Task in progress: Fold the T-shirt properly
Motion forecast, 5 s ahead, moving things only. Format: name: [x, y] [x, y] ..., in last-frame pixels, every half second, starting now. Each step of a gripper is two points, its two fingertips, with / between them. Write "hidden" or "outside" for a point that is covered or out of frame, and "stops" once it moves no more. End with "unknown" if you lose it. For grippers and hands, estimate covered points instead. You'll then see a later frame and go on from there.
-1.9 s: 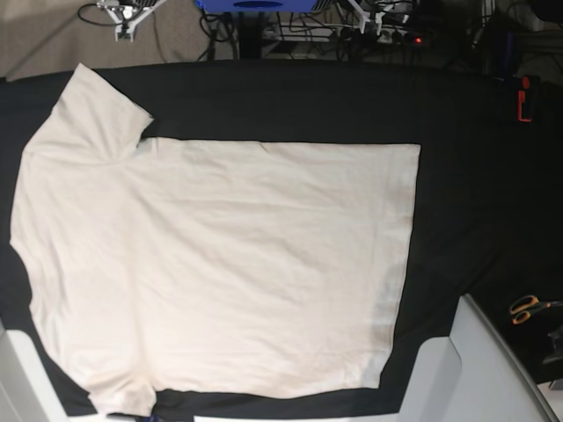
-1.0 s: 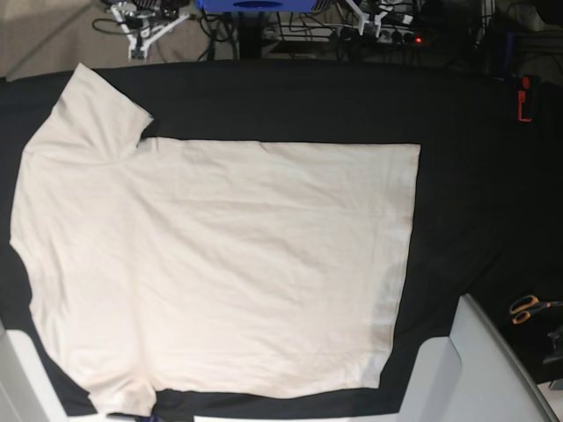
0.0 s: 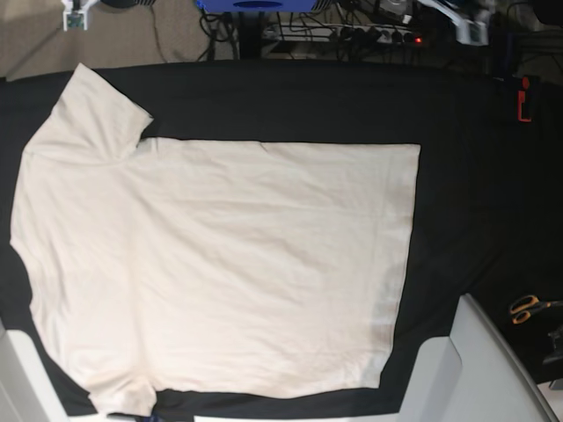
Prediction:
robot's left gripper: [445, 46]/[445, 46] [482, 127]/[482, 127] [460, 132]/[460, 132] [461, 119]/[461, 119] [450, 128]/[440, 131] [437, 138]/[424, 148] [416, 150]/[403, 160] [394, 160]/[393, 161] [402, 180]/[401, 181] [394, 211]/[392, 212] [394, 198]/[393, 199]
robot's right gripper: outside [71, 118]/[44, 117] [45, 107]/[29, 94] [72, 125]/[56, 113] [80, 111]/[79, 110] [79, 111]/[77, 110] [76, 111]/[74, 110] [78, 110]/[76, 108] [49, 165]/[47, 165] [40, 185]/[34, 181] [60, 123]/[50, 106]

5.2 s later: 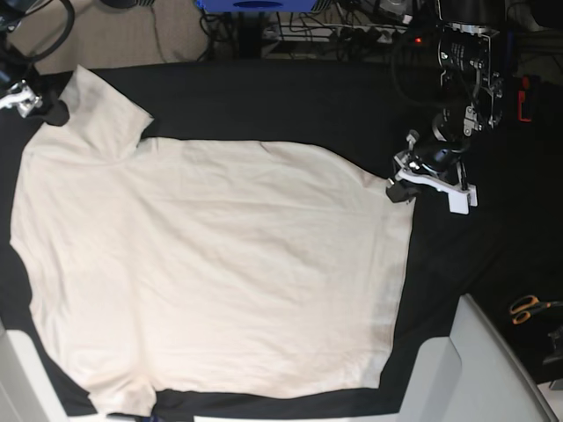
white T-shirt: [198, 258] [198, 258] [198, 258] [200, 263] [205, 274] [207, 285] [207, 293] [207, 302] [207, 304] stops
robot's left gripper: [395, 198]/[394, 199] [394, 197]/[393, 198] [394, 197]/[393, 198] [396, 211]/[395, 211] [403, 207]/[401, 208] [404, 243]/[402, 244] [402, 256]/[401, 257] [411, 272]/[409, 273] [416, 272]/[415, 273] [398, 270]/[397, 271] [394, 266]/[392, 266]
robot's right gripper: [59, 125]/[48, 107] [70, 119]/[62, 105] [86, 110]/[86, 110] [61, 132]/[60, 131] [73, 204]/[73, 204] [71, 239]/[71, 239] [67, 262]/[67, 261] [82, 277]/[81, 277] [84, 289]/[83, 289] [93, 307]/[92, 307] [95, 319]/[94, 319]

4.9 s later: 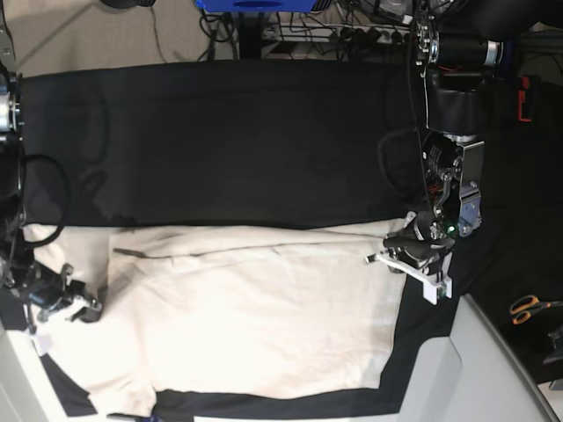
robot's left gripper: [394, 267]/[393, 268] [397, 275]/[396, 276] [390, 277]/[389, 277] [462, 313]/[450, 322] [440, 201]/[427, 207] [437, 169]/[424, 175] [437, 169]/[424, 175] [436, 170]/[424, 176] [428, 190]/[412, 209] [414, 218]/[400, 239] [405, 226]/[390, 247]
robot's right gripper: [95, 322]/[94, 322] [97, 321]/[96, 321] [101, 332]/[82, 324] [46, 320]/[27, 301] [37, 217]/[37, 188] [23, 249]/[26, 220] [32, 254]/[31, 234] [31, 245]/[31, 244] [37, 245]/[37, 244] stops

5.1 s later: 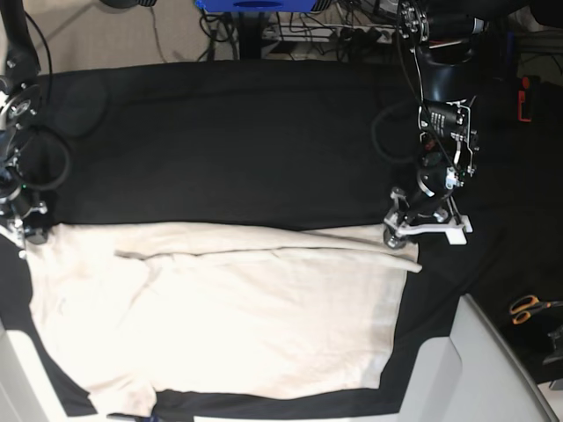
white T-shirt: [208, 309] [208, 309] [212, 304] [216, 293] [214, 270] [211, 240] [213, 210] [219, 190] [221, 183] stops
robot's left gripper: [403, 227]/[391, 242] [392, 230]/[392, 231] [396, 215]/[395, 216] [405, 200]/[404, 200] [408, 169]/[407, 169] [409, 144]/[408, 144] [423, 115]/[422, 115] [426, 93]/[425, 93] [426, 83]/[425, 84] [485, 49]/[459, 64] [531, 143]/[501, 157]
robot's right gripper: [35, 244]/[35, 244] [36, 244]/[36, 243] [23, 244]/[23, 244] [25, 239]/[25, 238] [19, 211]/[18, 211] [10, 169]/[10, 169] [8, 134]/[8, 134] [22, 105]/[22, 104] [28, 101]/[27, 97] [28, 65]/[26, 48] outside

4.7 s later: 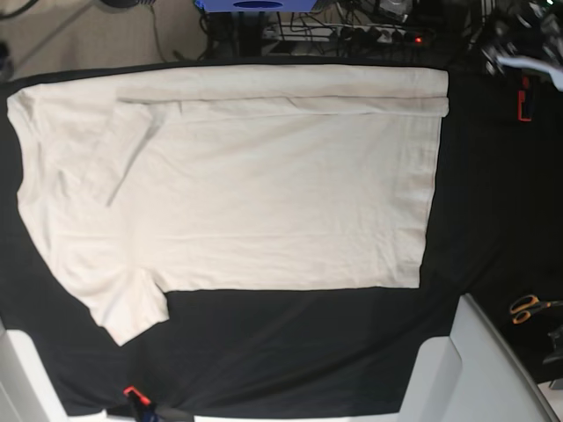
robot's left gripper: [530, 67]/[505, 86] [510, 206]/[477, 219] [482, 243]/[449, 254] [486, 231]/[454, 241] [484, 230]/[451, 240] [484, 230]/[451, 240] [484, 230]/[451, 240] [483, 230]/[450, 240] [483, 227]/[450, 237] stops
robot's right gripper: [1, 83]/outside outside [21, 244]/[6, 233] [37, 245]/[26, 237] [30, 252]/[30, 252] [41, 250]/[17, 236] [44, 240]/[29, 231] [42, 251]/[41, 251] [47, 236]/[46, 236] [38, 221]/[37, 221] [61, 220]/[49, 215]

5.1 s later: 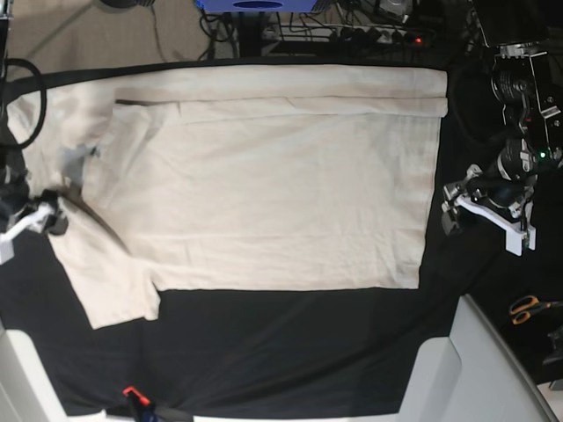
robot's left gripper: [481, 220]/[449, 230] [481, 220]/[449, 230] [480, 213]/[448, 223] [480, 216]/[448, 226] [481, 216]/[449, 226] [480, 214]/[448, 224] [480, 214]/[448, 224] [480, 214]/[448, 224] [480, 214]/[448, 224] [474, 219]/[443, 230] [444, 255]/[414, 266]
robot's right gripper: [60, 235]/[44, 229] [51, 253]/[28, 242] [62, 242]/[39, 232] [61, 241]/[45, 234] [69, 241]/[51, 237] [60, 253]/[36, 247] [59, 238]/[36, 231] [66, 238]/[43, 233] [65, 239]/[59, 238] [61, 246]/[56, 246] [64, 242]/[58, 242]

